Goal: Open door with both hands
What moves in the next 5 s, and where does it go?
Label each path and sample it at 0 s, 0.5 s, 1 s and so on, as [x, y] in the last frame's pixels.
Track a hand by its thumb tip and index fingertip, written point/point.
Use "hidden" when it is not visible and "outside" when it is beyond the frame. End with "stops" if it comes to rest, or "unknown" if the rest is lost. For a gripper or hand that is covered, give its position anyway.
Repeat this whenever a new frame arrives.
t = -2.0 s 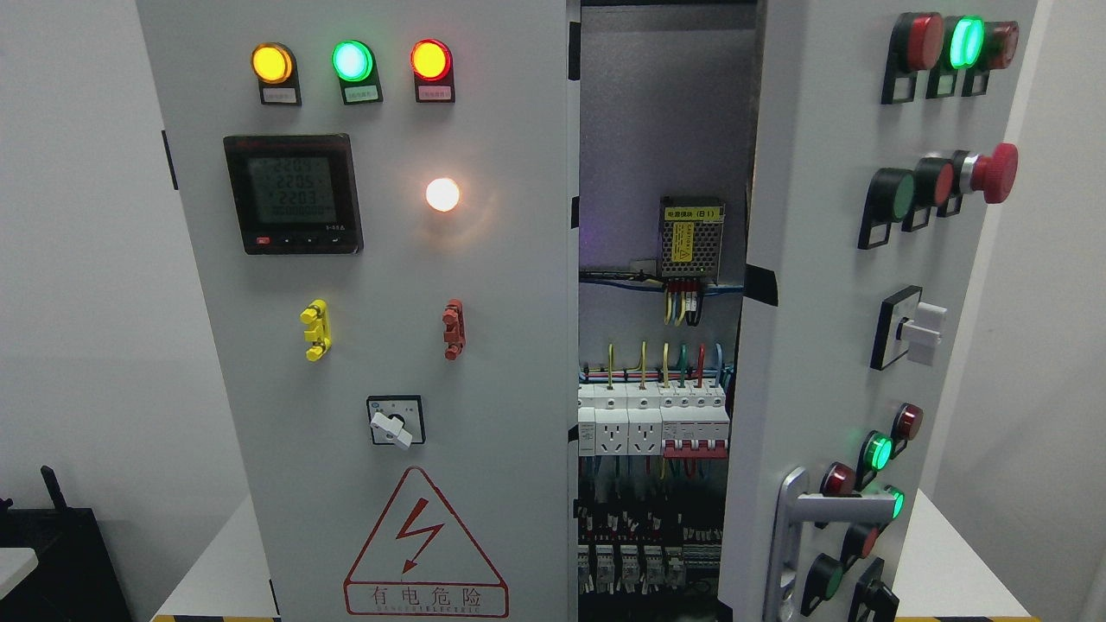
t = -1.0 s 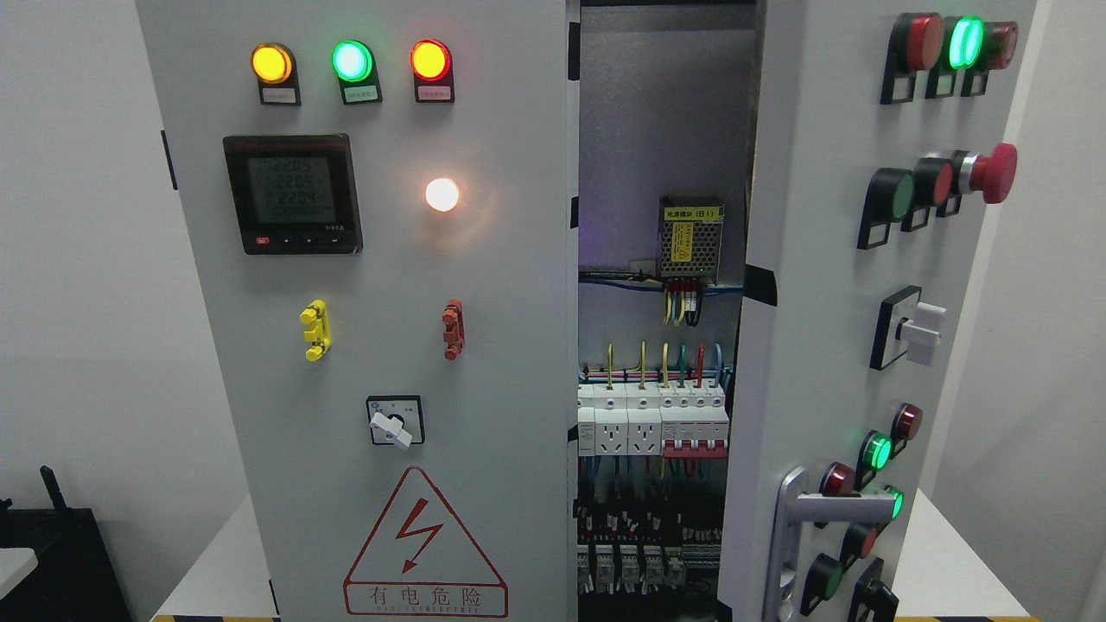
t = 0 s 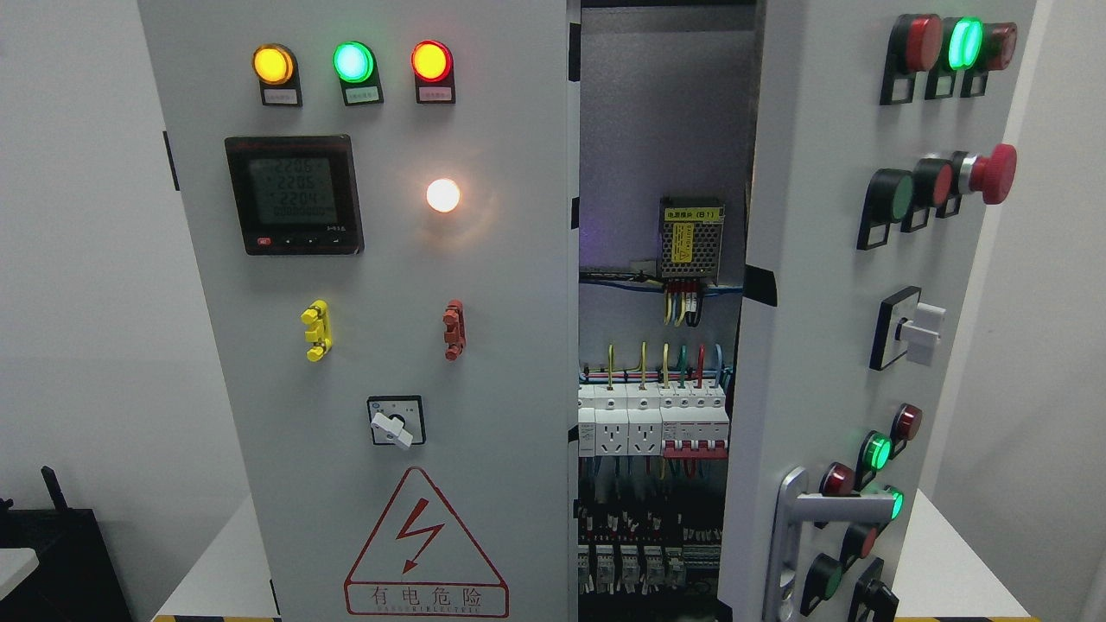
left robot hand: outside outside outside outside outside outside outside [0, 579]/[199, 574] [7, 488]/[219, 497] [56, 421]/[264, 441] [189, 370]/[374, 401]

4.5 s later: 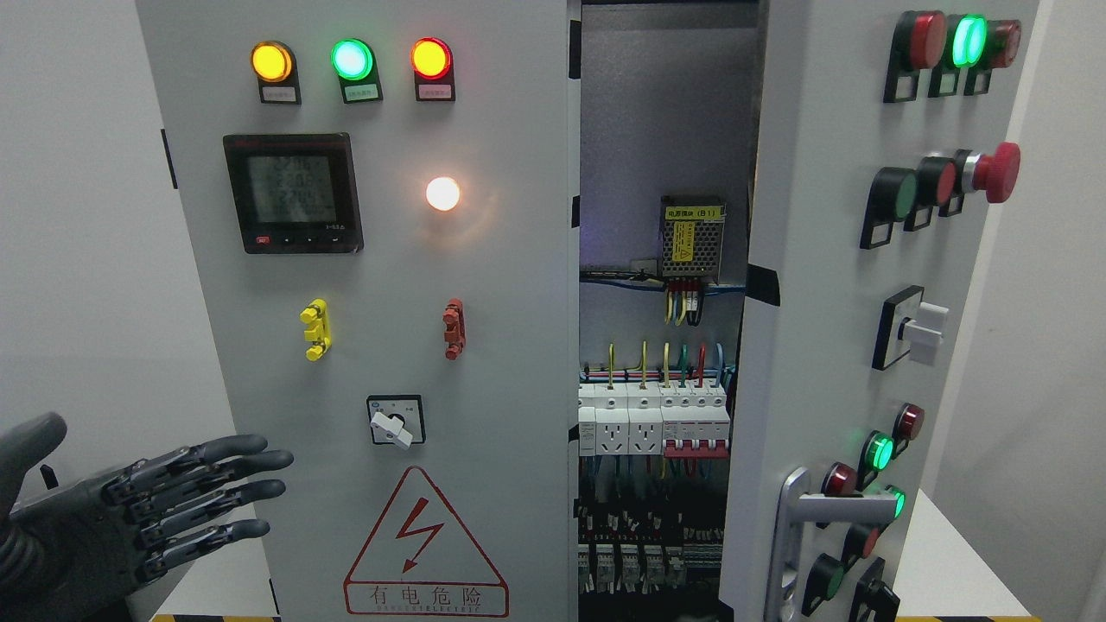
grey cabinet door with buttons and lever handle: [859, 297] [859, 297] [859, 297] [859, 297] [859, 297] [859, 297] [861, 297] [879, 298] [924, 300] [984, 309] [1009, 323]
left robot hand: [57, 420]/[264, 441] [191, 369]/[376, 400] [324, 318]/[487, 360] [454, 306]/[597, 358] [556, 289]/[689, 343] [615, 259]/[739, 317] [660, 230]/[778, 293] [700, 225]/[823, 290] [758, 227]/[898, 293] [825, 218]/[979, 290] [905, 204]/[1065, 287]

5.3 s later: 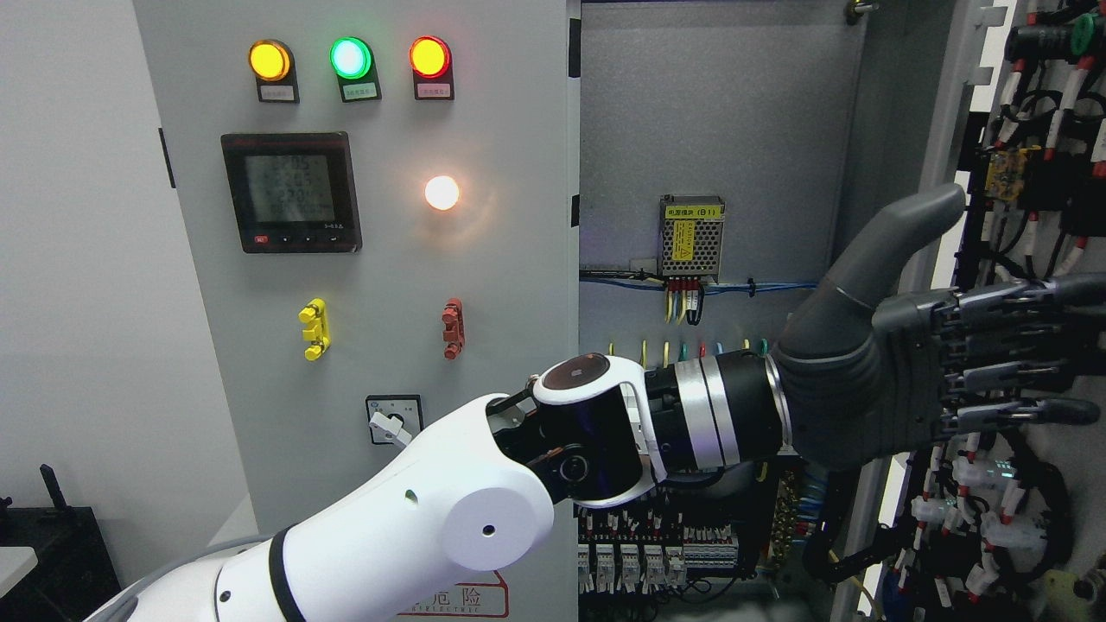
left robot hand: [959, 195]/[1104, 283] [1001, 225]/[1104, 311] [1071, 240]/[1104, 335] [1104, 287]/[1104, 380] [1104, 302]/[1104, 391] [1093, 307]/[1104, 393] [974, 303]/[1033, 384] [726, 345]/[835, 407] outside outside outside

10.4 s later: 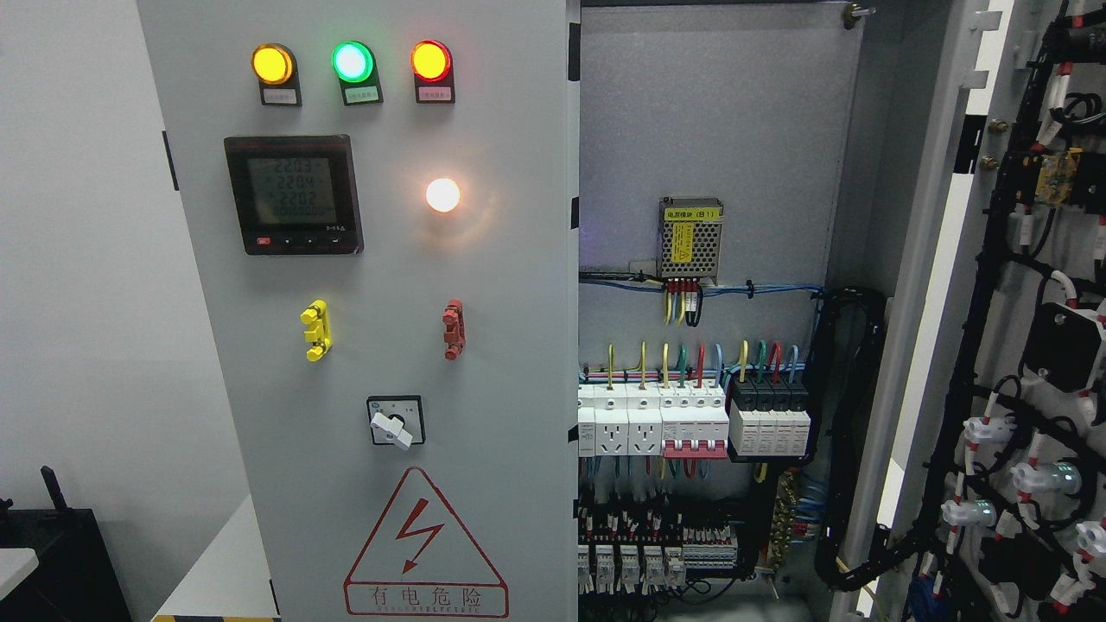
robot's right hand: outside outside outside outside outside outside outside outside outside outside [701, 608]

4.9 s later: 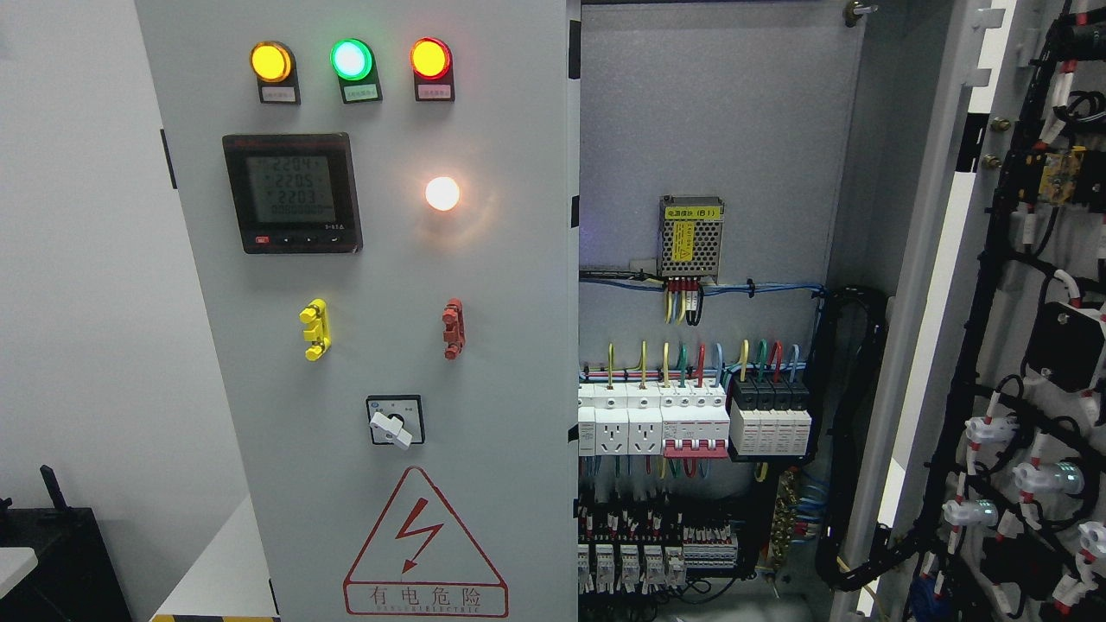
right robot hand: outside [700, 618]/[662, 581] [688, 601]/[652, 557] [676, 579]/[642, 541] [666, 560]/[631, 526] [660, 543]/[626, 513] [657, 525]/[622, 500] [650, 513]/[617, 489] [644, 503]/[609, 482] [638, 496]/[601, 477] [633, 494]/[598, 475]

